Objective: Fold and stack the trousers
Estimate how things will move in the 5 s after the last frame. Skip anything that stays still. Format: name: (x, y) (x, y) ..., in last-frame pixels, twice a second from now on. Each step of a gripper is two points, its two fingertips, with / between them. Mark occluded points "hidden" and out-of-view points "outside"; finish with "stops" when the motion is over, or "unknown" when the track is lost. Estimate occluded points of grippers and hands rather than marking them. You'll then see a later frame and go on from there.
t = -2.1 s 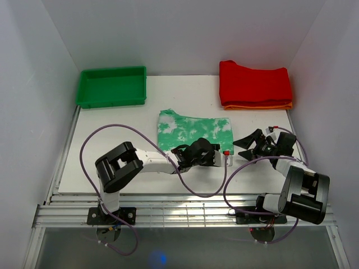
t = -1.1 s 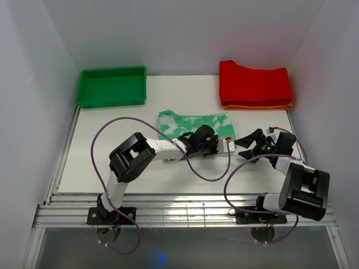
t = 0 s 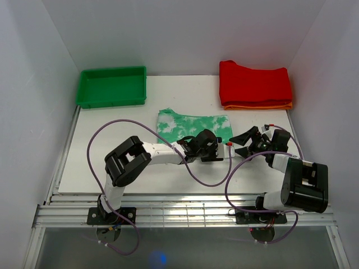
green tie-dye trousers: (194, 134) (194, 134) (194, 134) (192, 133) (192, 133) (192, 134) (191, 134) (192, 134) (190, 133) (190, 130) (191, 128)
robot's left gripper: (213, 144)/(214, 155) (213, 141)/(214, 155) (213, 147)/(213, 147) (211, 148)/(211, 148) (211, 149)/(211, 149) (211, 149)/(211, 149) (211, 148)/(211, 148) (213, 145)/(213, 145) (207, 138)/(211, 148) (150, 140)/(161, 138) (163, 151)/(168, 147)
robot's right gripper: (230, 139)/(234, 149) (230, 138)/(234, 149) (230, 141)/(234, 152) (224, 142)/(228, 153) (216, 142)/(220, 153) (211, 137)/(214, 147) (211, 135)/(214, 145) (212, 134)/(215, 146) (212, 136)/(213, 138) (213, 125)/(215, 126) (213, 124)/(215, 124)

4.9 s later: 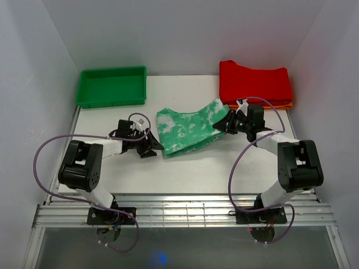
green tie-dye trousers: (191, 129) (198, 115) (228, 80) (244, 75) (248, 75) (250, 78) (253, 81) stops
robot's left gripper: (157, 154)/(164, 149) (171, 135)/(171, 135) (201, 91)/(201, 91) (218, 94)/(218, 94) (221, 94)/(221, 94) (221, 94)/(223, 95) (202, 98)/(211, 103) (183, 96)/(193, 98) (165, 110)/(176, 110) (161, 106)/(171, 105) (149, 108)/(161, 107)
robot's right gripper: (214, 126)/(216, 127) (215, 112)/(217, 112) (250, 76)/(253, 76) (268, 78)/(271, 79) (272, 74)/(275, 75) (275, 82)/(277, 83) (276, 83)/(286, 87) (290, 71)/(307, 73) (280, 59)/(293, 59) (271, 74)/(284, 77) (271, 58)/(287, 56)

